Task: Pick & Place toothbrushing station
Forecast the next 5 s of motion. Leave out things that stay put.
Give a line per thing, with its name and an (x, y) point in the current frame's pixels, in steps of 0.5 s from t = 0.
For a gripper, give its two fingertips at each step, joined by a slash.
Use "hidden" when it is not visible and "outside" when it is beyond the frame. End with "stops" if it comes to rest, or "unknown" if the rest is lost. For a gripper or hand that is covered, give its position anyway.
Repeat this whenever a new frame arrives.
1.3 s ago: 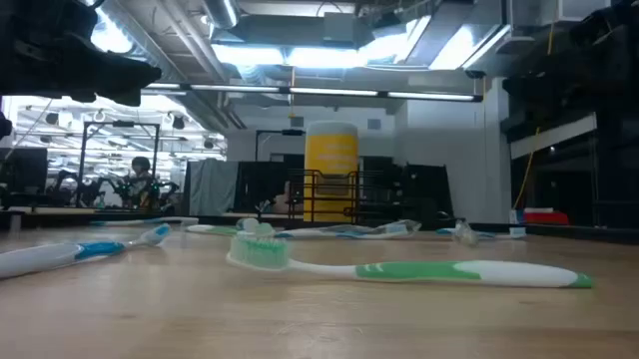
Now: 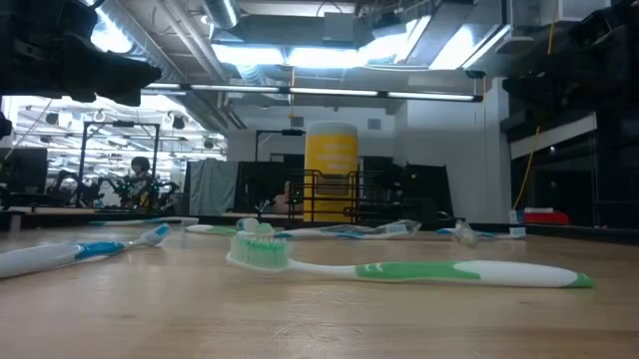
robot's left gripper: (159, 76)/(150, 72) (159, 76)/(150, 72) (169, 78)/(163, 77) outside outside outside outside outside outside outside outside
robot's right gripper: (535, 63)/(503, 85) (516, 64)/(495, 85) (499, 53)/(489, 90) (509, 17)/(494, 58) outside outside outside outside outside outside outside

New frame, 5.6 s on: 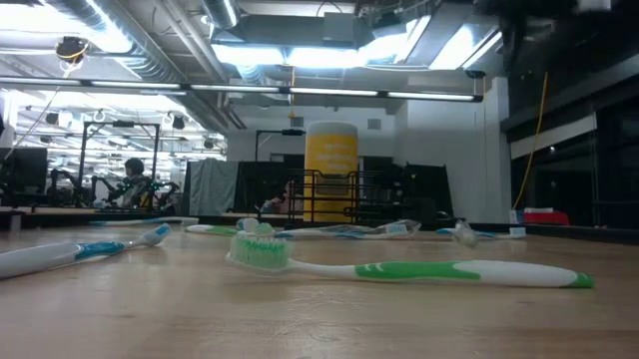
blue and white toothbrush: (481, 234) (481, 234) (481, 234) (481, 234) (481, 234) (480, 234) (476, 230) (469, 217) (435, 128) (391, 50) (347, 33)
robot's right gripper: (509, 81)/(541, 84) (506, 186)/(534, 195) (503, 198)/(524, 205) (511, 214)/(533, 218) (504, 228)/(526, 232) (512, 235)/(534, 239) (512, 235)/(515, 236) (488, 213)/(488, 214) (446, 117)/(446, 117) (389, 7)/(389, 7) outside

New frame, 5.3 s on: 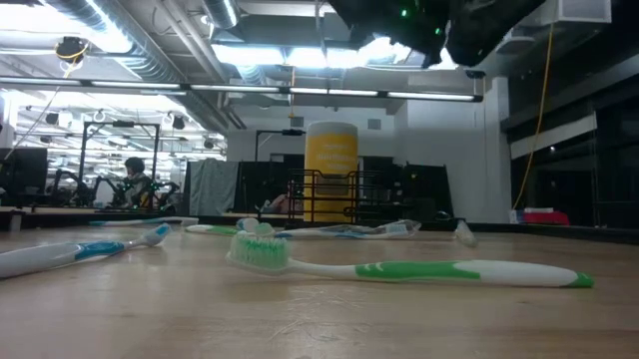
blue and white toothbrush: (321, 22) (311, 59) (301, 96) (296, 122) (298, 131) (297, 139) (293, 152) (298, 177) stops
robot's right gripper: outside (316, 29)/(316, 29) (304, 57)/(304, 57) (296, 79)/(296, 79) (291, 91)/(291, 91) (292, 96)/(293, 96) (292, 88)/(298, 90) (290, 36)/(300, 43) (386, 15)/(394, 29) (457, 124)/(467, 127) (457, 162)/(483, 165)

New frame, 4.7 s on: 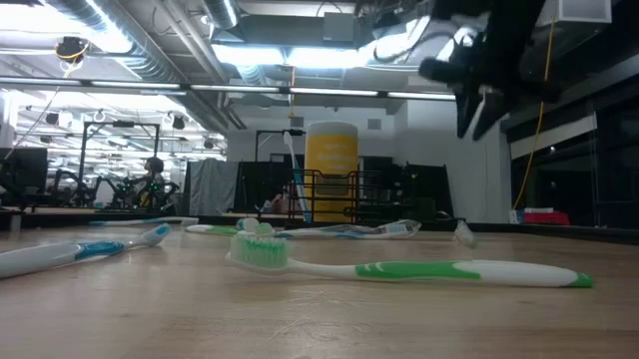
plastic-wrapped green toothbrush: (464, 233) (464, 233) (464, 233) (464, 233) (453, 232) (431, 184) (408, 135) (381, 114) (380, 120) (375, 122) (372, 126)
robot's right gripper: (460, 140)/(474, 142) (464, 184)/(492, 187) (450, 222)/(476, 226) (447, 235)/(468, 238) (438, 225)/(439, 225) (424, 103)/(424, 103) (396, 59)/(396, 59) (376, 67)/(376, 67) (373, 70)/(373, 70) (371, 75)/(371, 75) (370, 78)/(370, 78)

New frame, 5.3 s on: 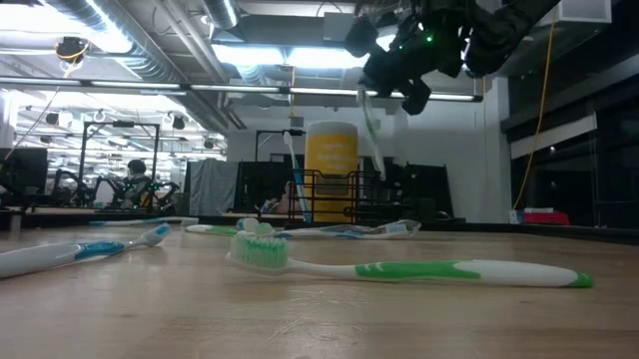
plastic-wrapped green toothbrush: (371, 132) (346, 118) (356, 124) (361, 134) (368, 155) (367, 166) (367, 169) (367, 172) (361, 174) stops
robot's left gripper: outside outside outside outside outside outside outside outside outside (110, 74)/(115, 58) (148, 99)/(163, 85)
robot's right gripper: (360, 82)/(360, 82) (353, 76)/(353, 76) (353, 74)/(353, 74) (356, 88)/(357, 88) (372, 106)/(372, 106) (371, 114)/(371, 114) (368, 118)/(368, 119) (367, 110)/(377, 123) (414, 53)/(418, 74) (426, 47)/(428, 69) (448, 45)/(448, 71)

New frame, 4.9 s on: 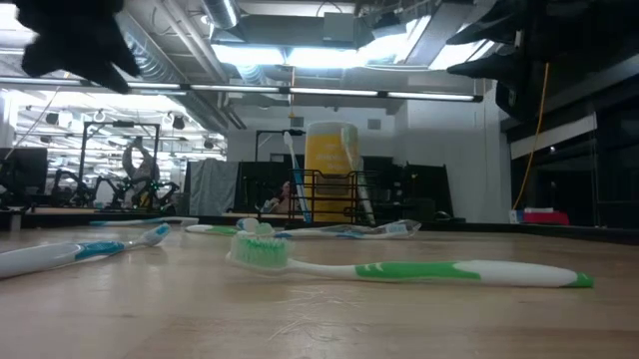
teal and white toothbrush: (249, 229) (249, 229) (249, 229) (249, 229) (249, 229) (249, 229) (248, 229) (247, 212) (231, 139) (160, 123) (133, 118)
robot's left gripper: (133, 94)/(144, 80) (201, 119)/(218, 106) (218, 176)/(246, 163) (229, 209)/(259, 196) (235, 220)/(263, 209) (232, 233)/(261, 222) (237, 232)/(251, 227) (242, 214)/(252, 210) (224, 133)/(234, 124) (103, 109)/(115, 92) (121, 112)/(127, 101)
robot's right gripper: (447, 46)/(447, 72) (442, 27)/(442, 53) (439, 21)/(440, 45) (443, 8)/(443, 34) outside/(446, 26) outside/(447, 25) outside/(447, 25) outside/(446, 19) outside/(452, 5) outside outside

